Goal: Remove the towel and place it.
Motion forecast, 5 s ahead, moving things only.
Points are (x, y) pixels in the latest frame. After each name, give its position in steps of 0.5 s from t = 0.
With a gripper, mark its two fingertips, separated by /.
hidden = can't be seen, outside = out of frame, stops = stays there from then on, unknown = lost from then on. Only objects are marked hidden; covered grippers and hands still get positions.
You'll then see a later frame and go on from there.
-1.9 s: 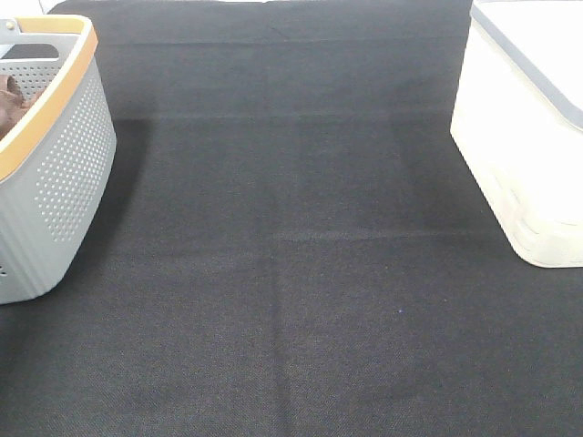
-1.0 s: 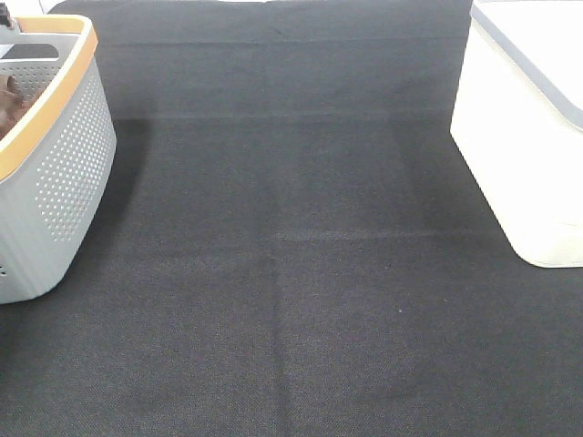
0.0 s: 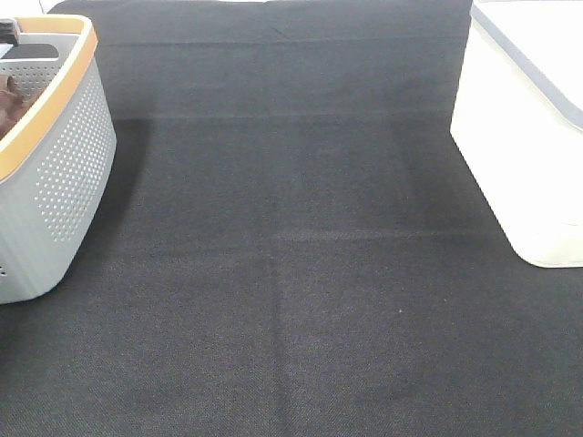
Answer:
brown towel: (5, 117) (5, 117) (5, 117) (5, 116) (12, 91) (46, 40) (145, 24) (293, 48) (292, 54) (338, 71) (330, 72)
right gripper: outside outside outside outside outside outside outside outside (351, 56)/(355, 20) (325, 66)/(331, 31) (312, 61)/(318, 28)

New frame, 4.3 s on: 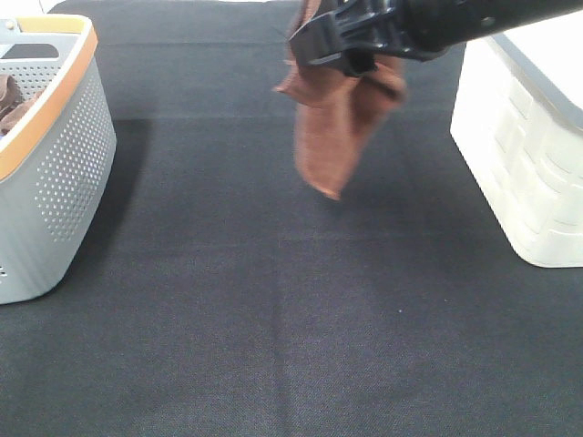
brown towel: (341, 71) (333, 72) (326, 73) (328, 71) (338, 72) (335, 70) (328, 74) (316, 69) (304, 66) (308, 64) (306, 56)
right gripper: (330, 67)/(335, 33) (317, 62)/(323, 29) (305, 56)/(312, 24) (305, 39)/(312, 10) (305, 37)/(310, 18) (313, 50)/(316, 45) (333, 64)/(336, 59) (335, 82)/(338, 76) (337, 82)/(340, 76) (344, 82)/(347, 76) (344, 85)/(347, 79)

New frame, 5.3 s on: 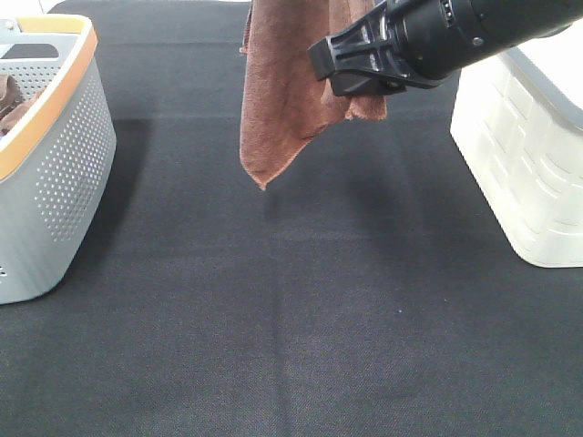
brown towel: (302, 56) (302, 61) (297, 82) (302, 81) (308, 79) (310, 80) (305, 87) (300, 93) (300, 121) (300, 157) (297, 185)
left gripper: outside outside outside outside outside outside outside (212, 66)/(218, 66) (196, 106)/(202, 106) (177, 169)/(184, 169) (163, 229)/(175, 230)
right gripper: (344, 86)/(347, 81) (346, 91)/(348, 86) (352, 102)/(355, 96) outside outside outside outside (384, 55)/(390, 56) (384, 105)/(390, 107) (386, 169)/(393, 171) (392, 209)/(405, 210)

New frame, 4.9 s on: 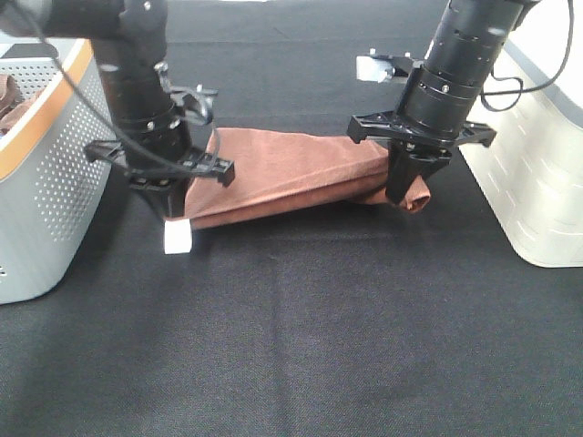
brown towel: (299, 177) (293, 206) (287, 235) (282, 240) stops
left gripper: (169, 220)/(177, 220) (144, 254)/(169, 257) (118, 287)/(160, 294) (113, 274)/(168, 279) (71, 179)/(135, 194) outside outside outside outside outside outside
right gripper: (393, 201)/(399, 203) (390, 229)/(422, 229) (388, 258)/(445, 256) (390, 225)/(455, 226) (405, 135)/(475, 139) (507, 146)/(563, 151) outside outside outside outside outside

